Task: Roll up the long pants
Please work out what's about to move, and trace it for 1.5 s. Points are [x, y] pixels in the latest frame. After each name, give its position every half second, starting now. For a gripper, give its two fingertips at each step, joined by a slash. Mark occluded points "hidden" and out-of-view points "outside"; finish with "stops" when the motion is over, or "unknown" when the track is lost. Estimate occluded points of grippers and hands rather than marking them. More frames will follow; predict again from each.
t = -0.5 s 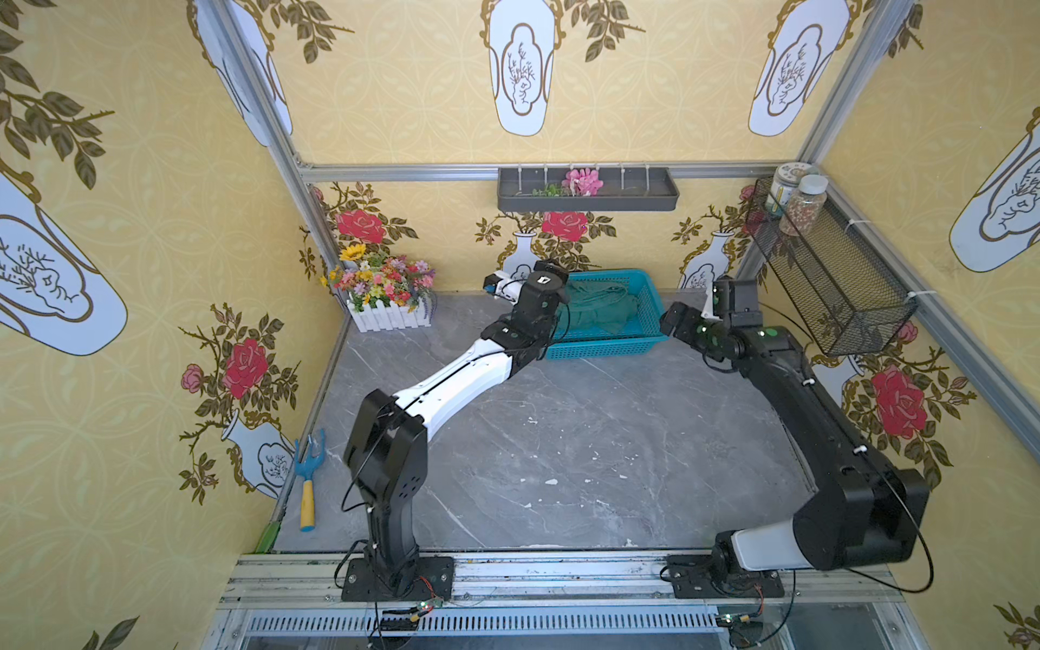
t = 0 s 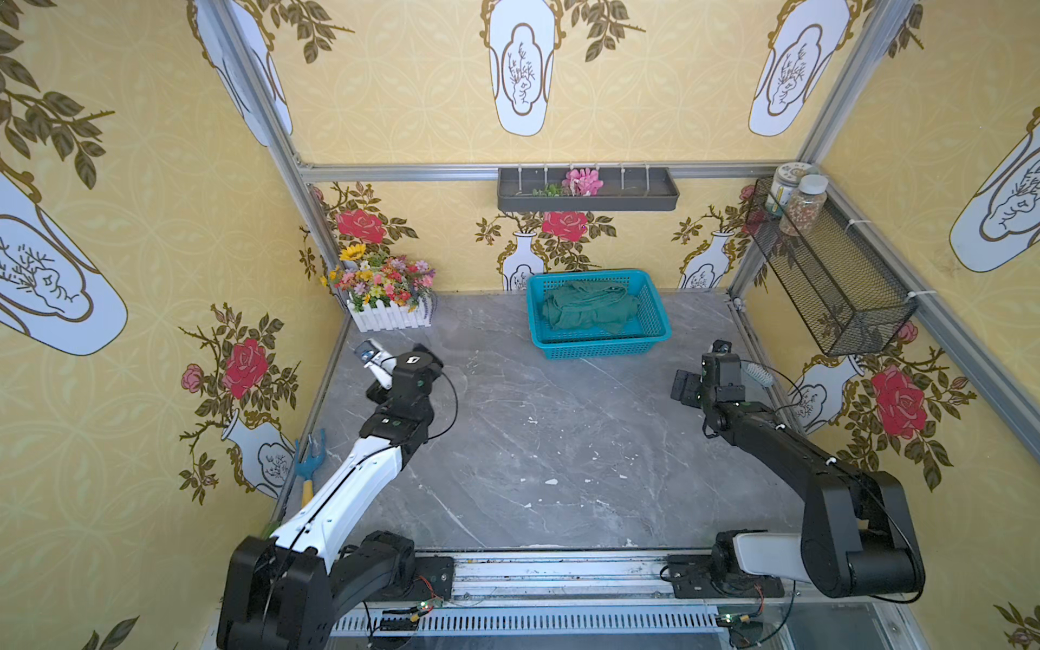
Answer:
robot's left gripper: [387, 374]/[421, 345] [370, 397]/[409, 378] [383, 407]/[422, 395] [383, 398]/[422, 388]
robot's right gripper: [680, 379]/[721, 389] [675, 357]/[716, 363] [671, 403]/[710, 407] [668, 394]/[708, 398]

